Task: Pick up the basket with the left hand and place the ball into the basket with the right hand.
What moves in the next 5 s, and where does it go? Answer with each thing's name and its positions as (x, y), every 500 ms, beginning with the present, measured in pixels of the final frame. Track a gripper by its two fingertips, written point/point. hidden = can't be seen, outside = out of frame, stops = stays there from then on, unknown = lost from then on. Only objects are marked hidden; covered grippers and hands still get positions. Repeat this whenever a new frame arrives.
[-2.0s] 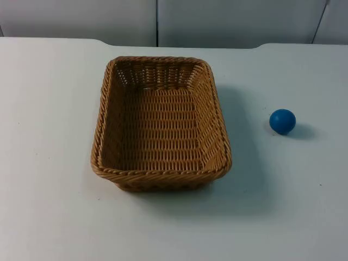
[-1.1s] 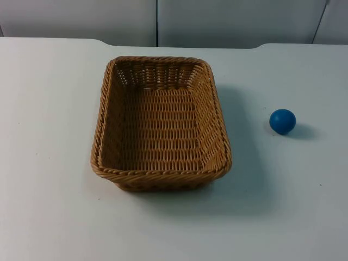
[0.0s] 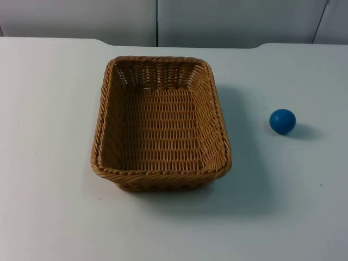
brown wicker basket: (162, 123) (162, 123) (162, 123) (162, 123) (162, 123) (162, 122) (162, 120) (157, 107) (160, 74) (162, 60) (162, 54)
robot's left gripper: outside outside (62, 41)/(121, 46) (92, 83)/(143, 83) (90, 121)/(139, 123) (93, 133)/(137, 133) (114, 132)/(122, 132) (105, 97)/(113, 96) (115, 69)/(123, 67) (108, 65)/(116, 62) (109, 64)/(116, 60)

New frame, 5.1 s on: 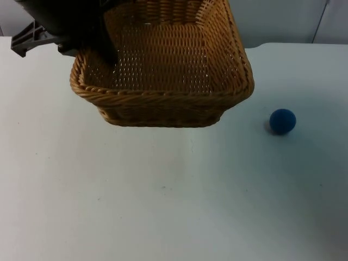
brown wicker basket: (162, 53) (163, 51) (161, 51) (160, 51) (158, 52) (157, 53) (157, 53) stops
blue ball: (283, 121) (283, 121) (283, 121) (283, 121) (283, 121) (283, 121) (283, 121) (288, 118) (294, 98) hidden hidden
robot's left gripper: (109, 63)/(116, 60) (109, 60)/(116, 57) (109, 60)/(116, 56) (107, 60)/(114, 57) (105, 60)/(113, 57) (105, 60)/(112, 57) stops
robot's right gripper: outside outside (312, 5)/outside (269, 87)/(316, 84) (258, 105)/(302, 104) (256, 118)/(300, 116) (263, 122)/(296, 121) (277, 120)/(300, 120) (280, 121)/(302, 121) (276, 29)/(302, 30) outside

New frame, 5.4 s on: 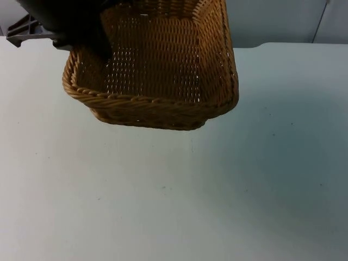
brown wicker basket: (153, 52) (152, 51) (149, 53) (148, 55) (148, 56) (148, 57) (148, 57) (148, 58) (148, 58) (149, 56) (150, 55)
blue ball: hidden (182, 1) (173, 28) (173, 59) (166, 105) (181, 106) (184, 106) (185, 107) (186, 106) (187, 104) (188, 103)
robot's right gripper: outside outside (159, 34)/(181, 25) (151, 38)/(187, 22) (146, 40)/(191, 19) outside outside outside outside outside outside

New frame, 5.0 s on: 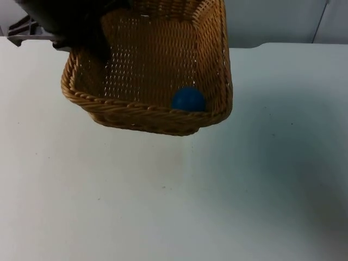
brown wicker basket: (150, 55) (158, 91) (159, 105) (154, 115) stops
blue ball: (188, 103) (192, 130) (191, 146) (185, 154) stops
robot's left gripper: (102, 58)/(109, 56) (112, 96)/(119, 94) (116, 110)/(122, 108) (102, 115)/(133, 106) (68, 119)/(115, 116) (24, 12)/(80, 16) outside outside stops

